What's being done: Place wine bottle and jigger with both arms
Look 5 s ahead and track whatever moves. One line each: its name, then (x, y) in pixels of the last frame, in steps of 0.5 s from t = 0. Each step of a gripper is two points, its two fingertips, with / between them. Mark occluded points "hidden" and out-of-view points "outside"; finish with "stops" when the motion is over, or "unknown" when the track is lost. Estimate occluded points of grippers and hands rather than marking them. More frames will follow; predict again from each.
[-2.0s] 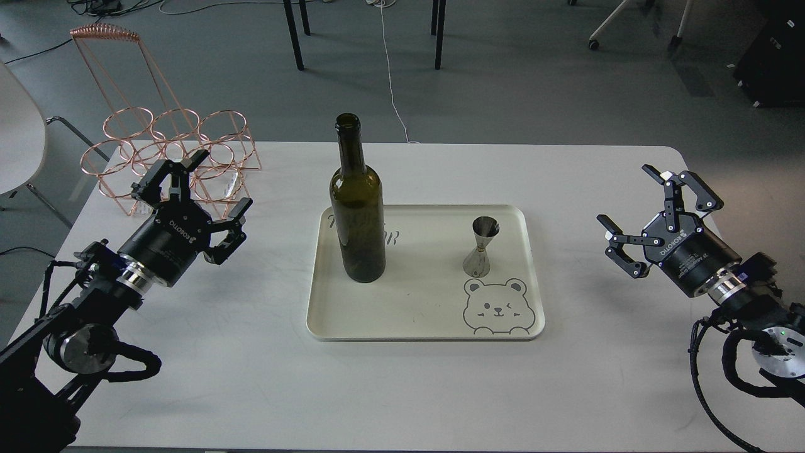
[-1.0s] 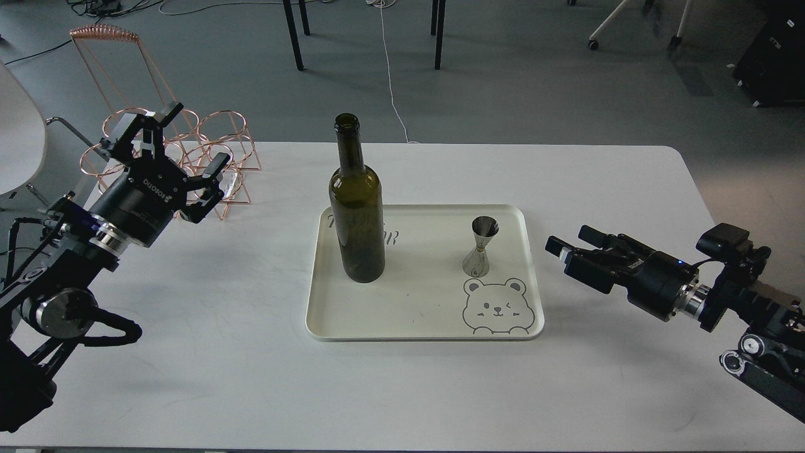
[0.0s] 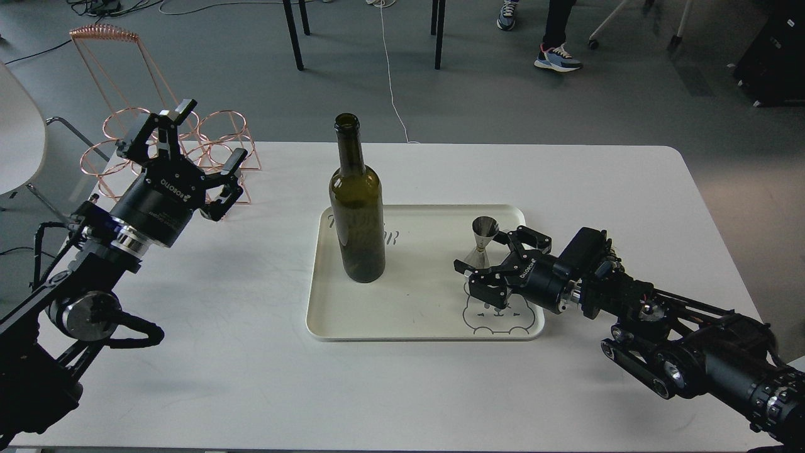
steel jigger: (481, 247) (478, 243) (559, 197) (629, 231) (640, 247) (643, 254) stops
robot's left gripper: (191, 101)/(241, 146) (195, 100)/(245, 145) (195, 99)/(245, 144) (207, 101)/(256, 146) (209, 101)/(258, 147) (208, 99)/(257, 145) (213, 100)/(252, 147) (296, 170)/(284, 177) (332, 151)/(297, 109) (375, 161)/(341, 121) (389, 152)/(376, 138)
robot's right gripper: (458, 256)/(473, 241) (466, 241)/(469, 238) (547, 193)/(551, 190) (617, 231)/(624, 229) (622, 243)/(641, 237) (632, 257)/(673, 244) (692, 275)/(734, 273) (733, 141)/(701, 193) (755, 106)/(701, 159) stops

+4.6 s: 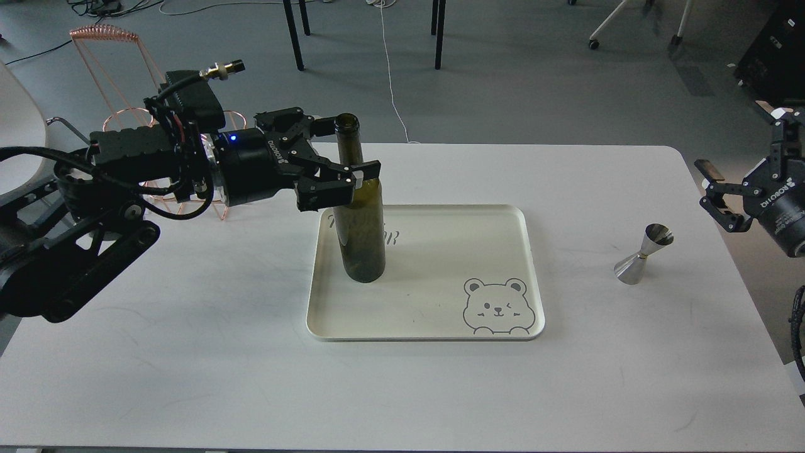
dark green wine bottle: (357, 208) (359, 193) (327, 150) (215, 57) (168, 59) (161, 71) (167, 74) (181, 78) (182, 88) (181, 108) (186, 124)
robot's left gripper: (381, 164)/(349, 125) (389, 149)/(386, 145) (385, 62)/(382, 59) outside outside outside outside outside outside (173, 15)/(164, 13) (173, 39)/(163, 37)
robot's right gripper: (757, 103)/(703, 157) (753, 110)/(700, 163) (750, 112)/(698, 165) (749, 113)/(697, 166) (742, 115)/(690, 167) (741, 115)/(689, 167) (741, 114)/(689, 167) (741, 116)/(690, 169) (740, 117)/(688, 170) stops

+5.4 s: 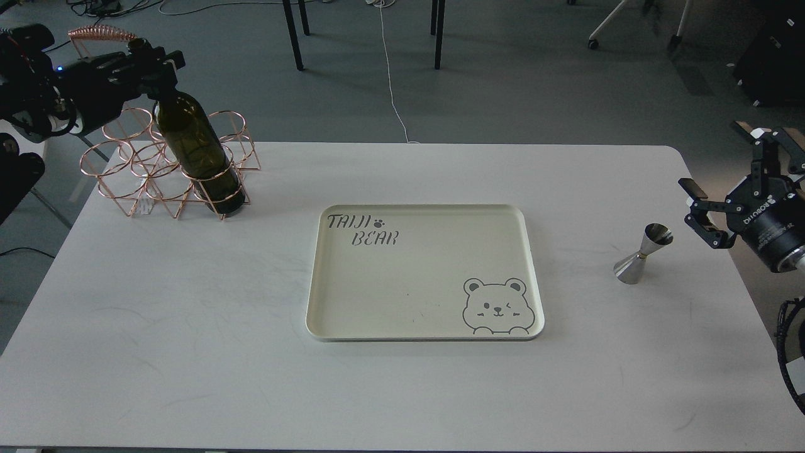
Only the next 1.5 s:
robot's left gripper: (183, 54)/(163, 51) (194, 58)/(148, 51) (138, 1)/(110, 20) outside/(249, 11)
robot's right gripper: (736, 124)/(686, 175) (736, 123)/(686, 175) (738, 121)/(687, 173) (699, 121)/(648, 169)

